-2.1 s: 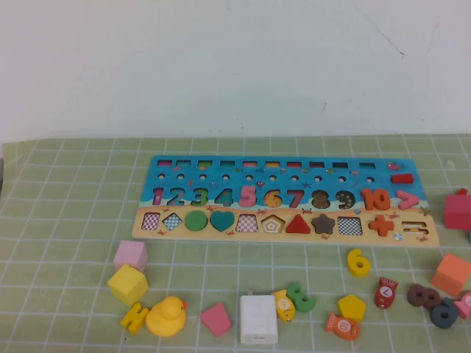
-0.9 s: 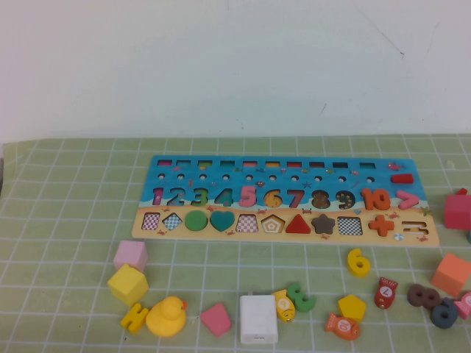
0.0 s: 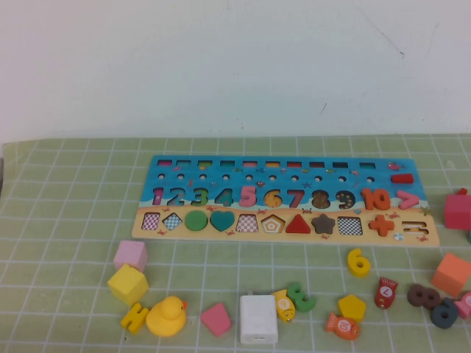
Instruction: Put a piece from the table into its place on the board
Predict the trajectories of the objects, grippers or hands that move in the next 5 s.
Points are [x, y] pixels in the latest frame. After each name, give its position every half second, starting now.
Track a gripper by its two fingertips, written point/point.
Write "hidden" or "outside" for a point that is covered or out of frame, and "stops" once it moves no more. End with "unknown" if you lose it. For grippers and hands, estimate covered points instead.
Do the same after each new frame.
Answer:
yellow number 6 piece: [358, 263] [358, 263] [358, 263] [358, 263] [358, 263] [358, 263] [356, 264] [351, 252] [345, 237] [291, 183] [272, 194]
robot's right gripper: outside outside outside [408, 236]/[416, 234] [357, 258]/[380, 249] [342, 262]/[365, 254] [338, 262]/[361, 255] [341, 269]/[362, 262] [334, 240]/[351, 235] [280, 184]/[297, 183] [262, 192]/[279, 191]

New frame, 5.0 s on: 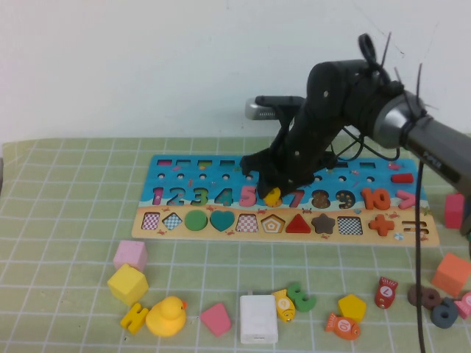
robot's right gripper: [262, 192]/[279, 191] [263, 197]/[279, 196] [265, 197]/[282, 196] [263, 197]/[285, 195] [260, 175]/[282, 171] [259, 116]/[260, 116] [344, 113]/[344, 113] outside outside outside outside

